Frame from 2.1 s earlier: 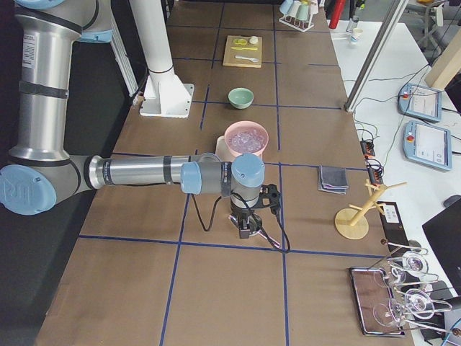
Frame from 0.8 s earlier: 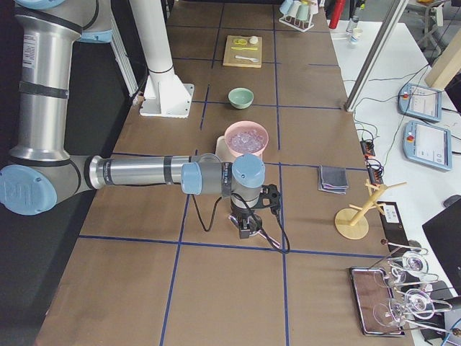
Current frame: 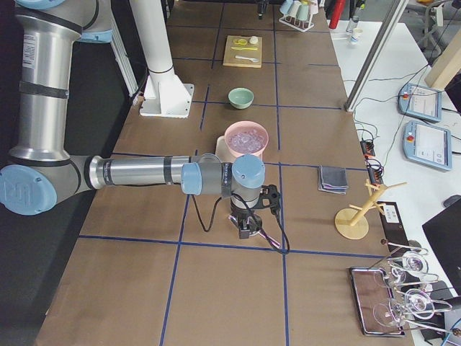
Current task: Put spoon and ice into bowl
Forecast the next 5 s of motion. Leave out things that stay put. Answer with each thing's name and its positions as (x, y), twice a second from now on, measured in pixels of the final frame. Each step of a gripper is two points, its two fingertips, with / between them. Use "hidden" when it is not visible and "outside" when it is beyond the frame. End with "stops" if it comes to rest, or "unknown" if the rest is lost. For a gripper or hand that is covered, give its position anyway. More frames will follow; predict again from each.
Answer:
robot's left gripper: (264, 14)/(260, 19) (259, 33)/(256, 39) (254, 46)/(250, 53) (252, 52)/(248, 58) (250, 55)/(246, 60) (249, 55)/(245, 60) (249, 56)/(246, 61) (248, 57)/(246, 61) (248, 58)/(247, 60) (249, 59)/(248, 60) (254, 63)/(254, 64)

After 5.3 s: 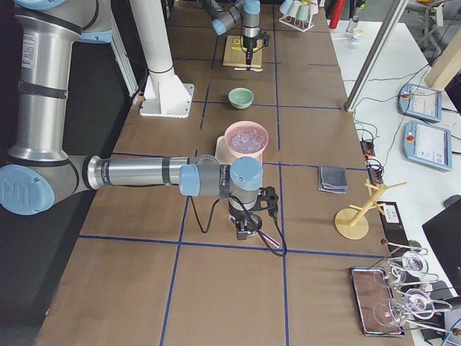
white spoon: (249, 69) (240, 81) (235, 90) (235, 93) stops
robot's left gripper: (250, 70)/(249, 71) (237, 85)/(237, 86) (237, 90)/(236, 92) (241, 83)/(238, 89) (256, 57)/(252, 61) (266, 22)/(260, 27) outside outside stops
robot's right gripper: (237, 210)/(240, 235) (237, 211)/(239, 235) (237, 211)/(239, 236) (237, 211)/(239, 235) (238, 200)/(241, 224) (245, 188)/(249, 212) (257, 177)/(260, 201) (259, 167)/(261, 188) (259, 144)/(262, 163) (252, 129)/(257, 145) (243, 128)/(248, 143)

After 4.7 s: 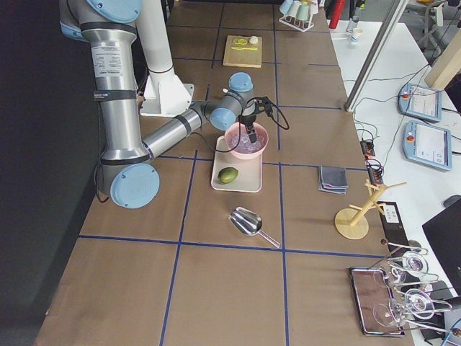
clear ice cube: (247, 143) (247, 143) (247, 141) (247, 137) (249, 129) (252, 114) (245, 107) (238, 100) stops
robot's right gripper: (248, 127)/(253, 142) (241, 130)/(246, 145) (240, 134)/(244, 145) (243, 134)/(245, 138) (248, 128)/(249, 133) (252, 108)/(251, 112) (241, 95)/(241, 98) (238, 96)/(237, 99) (238, 95)/(237, 101) (245, 90)/(243, 100) (267, 103)/(269, 115)

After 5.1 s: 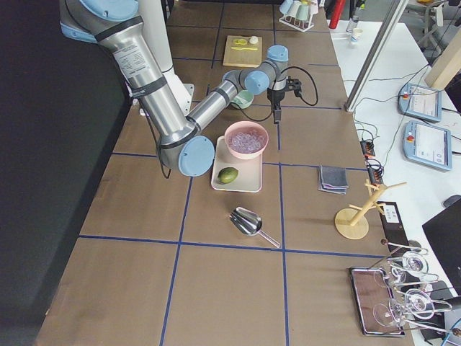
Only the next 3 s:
robot's right gripper: (273, 110)/(275, 123) (277, 142)/(284, 158) (259, 180)/(264, 199) (247, 195)/(249, 217) (240, 208)/(239, 232) (238, 213)/(236, 238) (236, 218)/(233, 243)

